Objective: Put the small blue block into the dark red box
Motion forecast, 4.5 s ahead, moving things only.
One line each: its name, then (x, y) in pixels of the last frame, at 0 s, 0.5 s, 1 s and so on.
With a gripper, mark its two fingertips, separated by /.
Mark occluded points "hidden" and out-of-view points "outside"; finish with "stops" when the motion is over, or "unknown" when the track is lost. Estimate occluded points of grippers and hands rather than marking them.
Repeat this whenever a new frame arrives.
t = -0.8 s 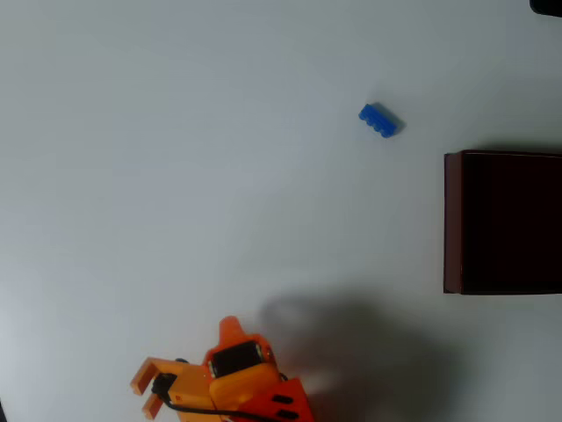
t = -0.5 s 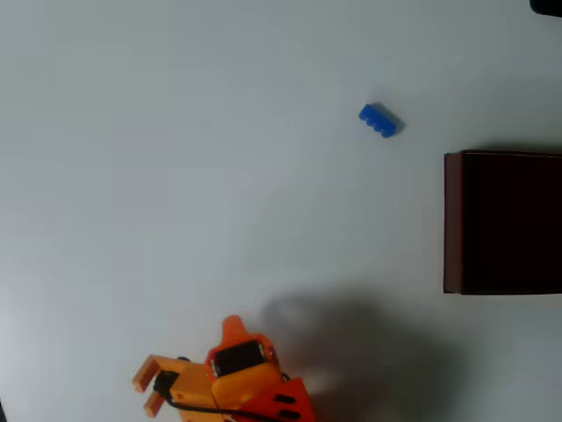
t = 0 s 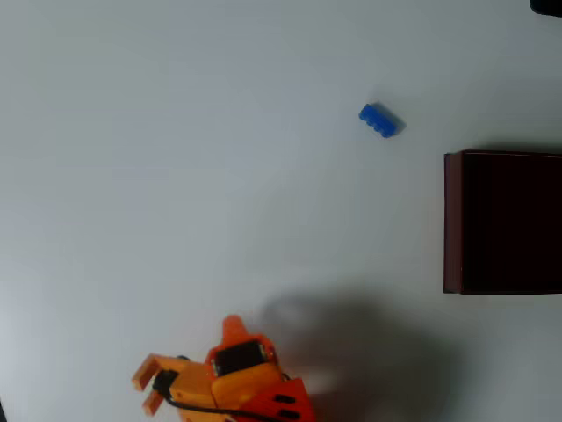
small blue block: (378, 120) (378, 120) (378, 120) (378, 120) hidden hidden hidden hidden (494, 233) (493, 234)
gripper: (236, 325)/(236, 324) (237, 298)/(251, 263) (312, 218)/(336, 178) (347, 168)/(369, 131) (354, 143)/(374, 109) (364, 136)/(384, 105) (379, 140)/(383, 135) (440, 160)/(444, 155) (506, 240)/(514, 234) (488, 270)/(515, 252)

